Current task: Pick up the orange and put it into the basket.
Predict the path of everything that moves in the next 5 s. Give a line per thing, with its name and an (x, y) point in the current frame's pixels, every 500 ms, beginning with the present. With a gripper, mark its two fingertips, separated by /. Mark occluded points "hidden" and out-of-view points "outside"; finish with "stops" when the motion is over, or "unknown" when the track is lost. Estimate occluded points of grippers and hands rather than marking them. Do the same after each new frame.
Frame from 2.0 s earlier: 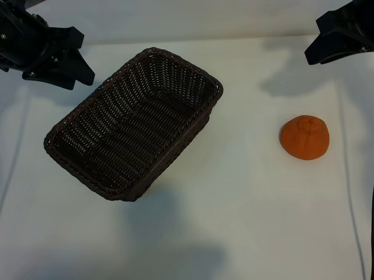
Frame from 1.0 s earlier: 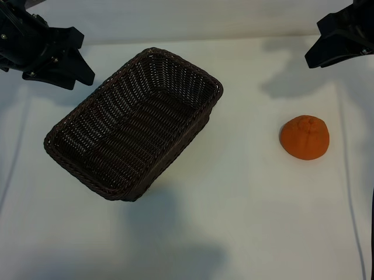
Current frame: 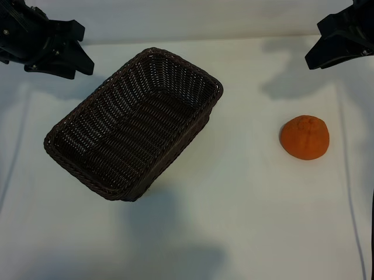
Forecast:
dark brown wicker basket: (133, 124) (133, 124) (133, 124) (133, 124) (133, 124) (133, 124) (133, 126) (138, 128) (144, 131) (146, 130) (138, 120)
robot's left gripper: (75, 73)/(93, 69) (51, 92)/(71, 84) (33, 104)/(54, 95) (41, 145)/(61, 135) (41, 150)/(61, 140) (39, 159)/(60, 149) (52, 172)/(70, 161) (70, 180)/(86, 166) (80, 172)/(87, 166) (78, 165)/(85, 160) (63, 145)/(71, 141)

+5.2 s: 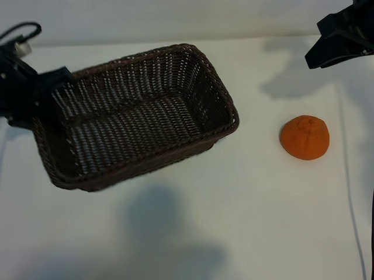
dark brown wicker basket: (136, 117) (121, 98) (133, 103) (149, 116) (158, 126) (164, 130) (170, 134) (171, 135) stops
robot's left gripper: (52, 136)/(61, 132) (39, 95)/(48, 93) (48, 94)/(56, 92) (74, 117)/(81, 115) (94, 121)/(101, 119) (103, 125)/(110, 124) (105, 129)/(112, 128) (105, 129)/(111, 128) (102, 130)/(119, 126) (95, 116)/(114, 111) (77, 82)/(98, 77)

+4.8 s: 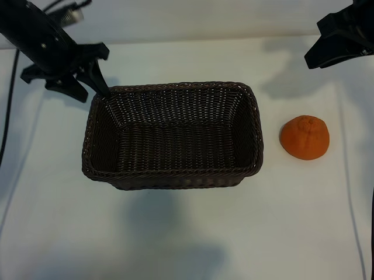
robot's left gripper: (87, 98)/(107, 93) (67, 67)/(89, 61) (67, 92)/(89, 88) (61, 81)/(83, 77) (57, 77)/(80, 73) (56, 77)/(79, 74) stops
robot's right gripper: (309, 62)/(319, 62) (309, 62)/(319, 62) (309, 62)/(319, 62) (309, 62)/(319, 62) (309, 60)/(318, 60) (310, 63)/(324, 62) (314, 96)/(337, 93) (309, 115)/(331, 112) (305, 121)/(326, 119) (305, 131)/(327, 128) (302, 134)/(306, 133)

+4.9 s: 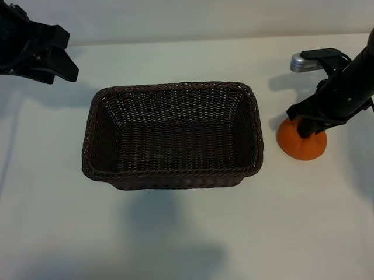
orange: (302, 138) (304, 115) (308, 91) (281, 88) (213, 85) (176, 110) (183, 139) (186, 146) stops
robot's right gripper: (302, 135)/(308, 134) (303, 118)/(306, 117) (314, 82)/(318, 82) (293, 73)/(297, 73) (220, 81)/(224, 79) (173, 99)/(177, 98) (180, 135)/(184, 133) (178, 141)/(188, 136) (175, 149)/(194, 139) (181, 122)/(200, 110) (236, 82)/(257, 73)

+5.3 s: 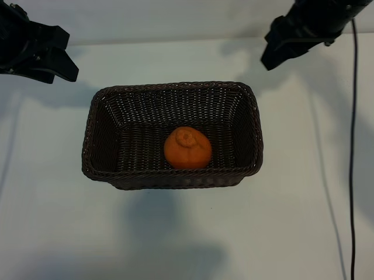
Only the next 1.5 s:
robot's right gripper: (265, 64)/(286, 55) (294, 87)/(315, 78) (318, 74)/(336, 70) (318, 73)/(335, 70)

